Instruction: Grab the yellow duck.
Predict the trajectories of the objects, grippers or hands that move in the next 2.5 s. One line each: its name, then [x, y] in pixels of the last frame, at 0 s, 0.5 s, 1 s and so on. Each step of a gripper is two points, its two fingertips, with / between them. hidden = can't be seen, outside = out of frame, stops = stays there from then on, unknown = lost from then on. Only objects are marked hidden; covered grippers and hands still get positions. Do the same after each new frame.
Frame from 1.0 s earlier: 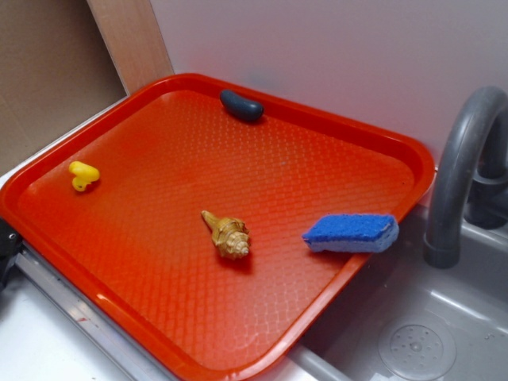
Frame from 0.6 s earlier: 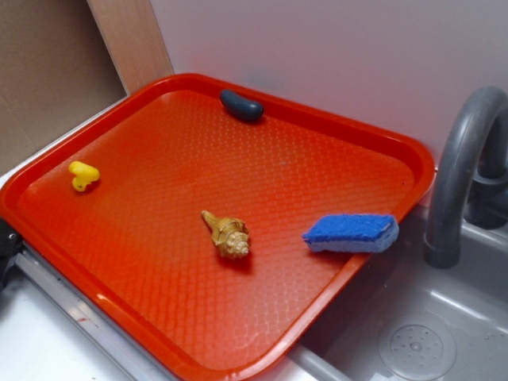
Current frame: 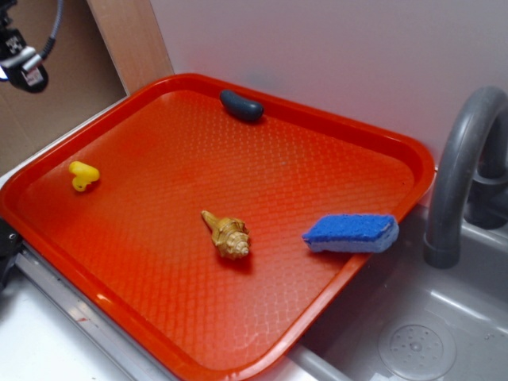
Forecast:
yellow rubber duck: [83, 175] [83, 175] [83, 175] [83, 175] [85, 169] [87, 164]
black robot gripper: [37, 89]/[4, 46] [42, 142]/[9, 100] [62, 180]/[34, 141] [76, 204]/[56, 167] [93, 195]/[73, 162] [108, 184]/[85, 155]

